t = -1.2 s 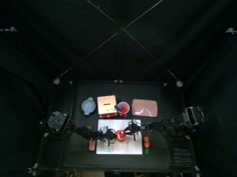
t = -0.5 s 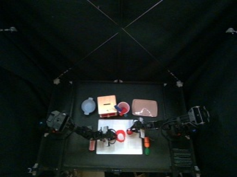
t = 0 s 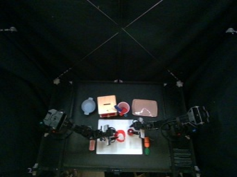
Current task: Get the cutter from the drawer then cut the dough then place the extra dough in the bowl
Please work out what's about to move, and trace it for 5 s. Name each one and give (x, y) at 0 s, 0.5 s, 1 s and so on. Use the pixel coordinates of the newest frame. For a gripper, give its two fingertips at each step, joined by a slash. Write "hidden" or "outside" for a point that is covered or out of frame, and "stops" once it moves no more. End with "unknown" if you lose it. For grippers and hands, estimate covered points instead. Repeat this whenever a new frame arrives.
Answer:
red dough ring: (120, 136) (120, 136) (120, 136) (120, 136) (120, 136) (120, 136) (118, 133) (113, 130) (102, 123) (94, 112) (90, 106)
robot's left gripper: (117, 130)/(118, 138) (121, 128)/(121, 135) (122, 127)/(121, 134) (123, 127)/(122, 134) (123, 127)/(122, 134) (123, 128)/(122, 134) (123, 127)/(122, 133) (114, 124)/(113, 130) (100, 116)/(100, 123) (92, 105)/(93, 111) (87, 101)/(89, 106)

